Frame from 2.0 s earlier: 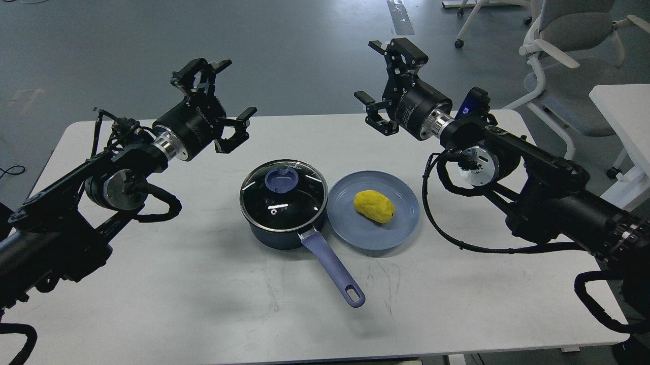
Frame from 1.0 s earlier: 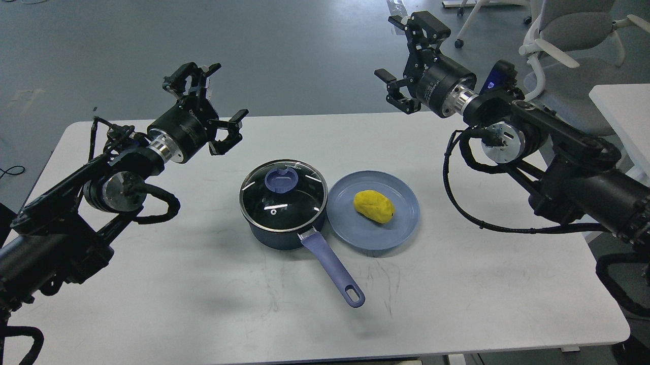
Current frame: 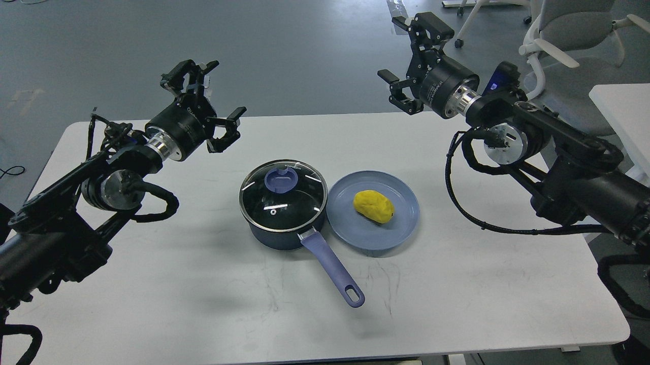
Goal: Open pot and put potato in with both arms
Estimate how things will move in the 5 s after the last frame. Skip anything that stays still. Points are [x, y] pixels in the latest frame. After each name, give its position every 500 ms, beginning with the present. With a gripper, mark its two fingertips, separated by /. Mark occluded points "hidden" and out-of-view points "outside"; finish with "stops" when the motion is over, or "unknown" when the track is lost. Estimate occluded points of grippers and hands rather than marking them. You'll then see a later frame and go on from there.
robot's left gripper: [209, 63]/[236, 104] [210, 63]/[237, 104] [234, 62]/[241, 103] [271, 75]/[243, 66] [277, 101]/[248, 84] [277, 98]/[247, 79] [297, 146]/[270, 113] [304, 180]/[281, 145] [301, 192]/[278, 160] [293, 194]/[269, 163] [294, 187]/[281, 169]
robot's right gripper: [396, 21]/[382, 69] [394, 22]/[380, 71] [397, 23]/[382, 71] [412, 20]/[396, 69] [418, 14]/[400, 63] [427, 12]/[409, 61] [430, 17]/[411, 65] [452, 18]/[431, 65] [459, 17]/[438, 64] [469, 17]/[448, 64] [469, 30]/[449, 76]

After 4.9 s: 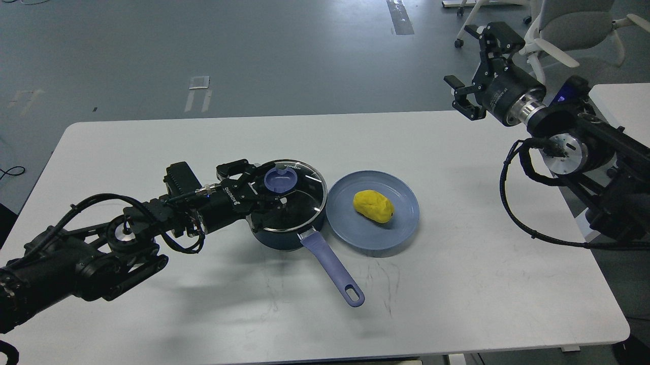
glass lid with blue knob: [283, 194] [286, 196] [294, 185] [302, 175] [309, 162] [264, 171] [219, 181] [184, 200] [179, 221] stops
robot's left gripper: [295, 188]/[280, 169] [297, 188]/[287, 175] [306, 181]/[296, 166] [313, 167]/[304, 152] [317, 156]/[307, 141] [310, 133]/[300, 118] [209, 128]/[196, 120] [186, 185]/[173, 180] [184, 206]/[168, 201] [194, 216]/[163, 208] [181, 166]/[150, 163]

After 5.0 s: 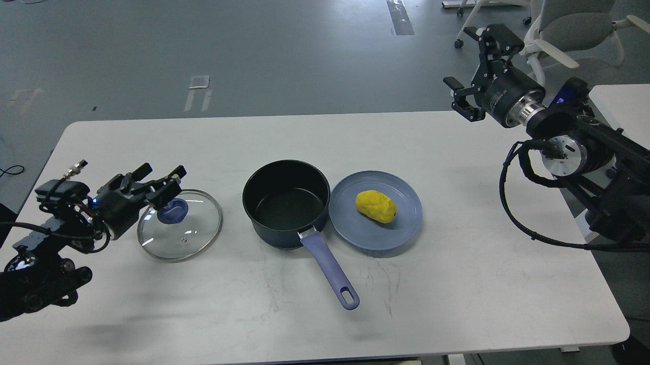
yellow potato: [376, 206] [376, 206] [376, 206] [376, 206] [376, 206] [376, 206] [370, 212] [369, 214] [369, 214] [367, 215] [342, 215]
robot's left gripper: [180, 162]/[149, 160] [141, 34]/[134, 64] outside/[196, 28] outside/[222, 26] outside/[210, 38] outside/[194, 32] outside/[193, 30] outside/[182, 34] outside/[181, 35] stops
robot's right gripper: [468, 30]/[448, 76] [457, 25]/[443, 71] [409, 86]/[426, 107] [396, 143]/[420, 144] [387, 188]/[413, 179] [363, 199]/[389, 187] [360, 202]/[372, 196] [354, 198]/[365, 192] [354, 202]/[370, 193] [358, 217]/[373, 207] [354, 194]/[365, 186]

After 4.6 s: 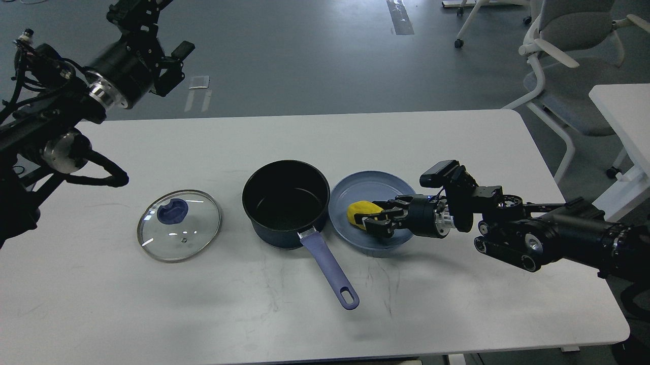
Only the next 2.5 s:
yellow potato: [367, 215] [335, 215] [304, 216] [284, 215] [306, 193] [306, 193]
robot's left gripper: outside/[182, 37] outside/[180, 39] outside/[184, 39] outside/[172, 34] outside/[180, 42] [162, 31]/[192, 76]
robot's right gripper: [359, 219]/[372, 210] [344, 171]/[355, 163] [282, 172]/[308, 151] [265, 169]/[293, 151] [335, 4]/[339, 49] [382, 20]/[370, 69]

